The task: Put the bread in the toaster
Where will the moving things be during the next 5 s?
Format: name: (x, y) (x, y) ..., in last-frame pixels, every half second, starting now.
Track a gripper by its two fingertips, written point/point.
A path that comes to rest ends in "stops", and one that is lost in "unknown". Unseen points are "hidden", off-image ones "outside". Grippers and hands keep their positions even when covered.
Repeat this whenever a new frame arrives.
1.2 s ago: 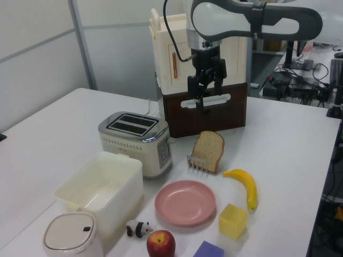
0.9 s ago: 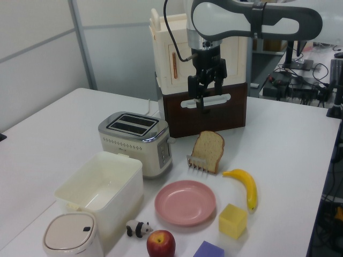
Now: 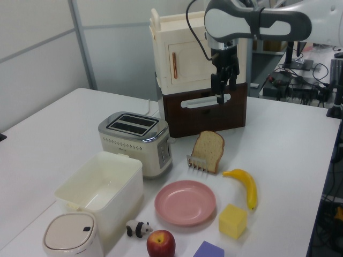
slice of bread: (207, 152) (207, 152) (207, 152) (207, 152) (207, 152) (208, 149) (209, 135) (201, 114) (177, 92) (144, 87) (129, 101)
metal toast rack: (202, 160) (202, 160) (202, 160) (202, 160) (202, 160) (203, 157) (204, 153) stops
gripper: (233, 91)/(222, 103) (229, 105)/(219, 117) (223, 121)/(215, 133) (219, 128)/(213, 138) (217, 134)/(212, 142) (213, 139)/(211, 141) (213, 130)/(212, 131) (208, 103)/(207, 105) (182, 78)/(180, 79) (148, 78)/(146, 79) (133, 96)/(132, 98)

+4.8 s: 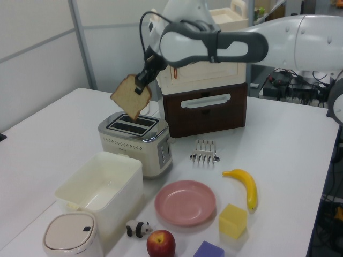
slice of bread: (131, 96) (126, 108) (127, 113) (125, 128) (127, 131) stops
gripper: (139, 91)/(138, 92) (133, 103)/(131, 105) (135, 109)/(133, 110) (139, 114)/(135, 117) (145, 111)/(135, 120) (156, 108)/(143, 117) (169, 112)/(154, 124) (180, 113)/(165, 125) (185, 115)/(171, 127) (195, 118)/(180, 129) (213, 103)/(196, 114)

